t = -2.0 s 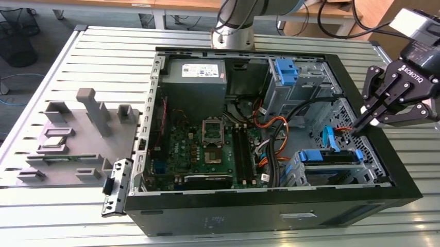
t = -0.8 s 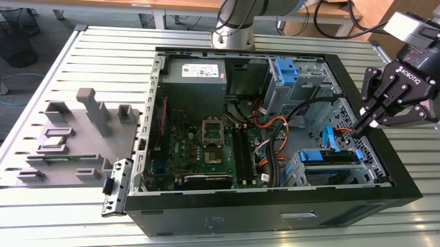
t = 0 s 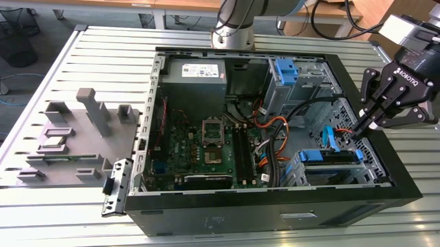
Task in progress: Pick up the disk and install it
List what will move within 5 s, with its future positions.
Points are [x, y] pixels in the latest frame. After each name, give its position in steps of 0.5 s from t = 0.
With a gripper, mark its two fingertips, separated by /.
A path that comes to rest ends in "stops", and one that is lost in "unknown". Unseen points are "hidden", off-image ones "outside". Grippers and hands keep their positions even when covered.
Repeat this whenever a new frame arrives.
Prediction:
gripper: [360, 131]/[362, 134] [360, 132]/[362, 135] [359, 133]/[362, 136] [359, 134]/[361, 137] [358, 135]/[361, 138] [358, 136]/[360, 139] [358, 137]/[360, 140] stops

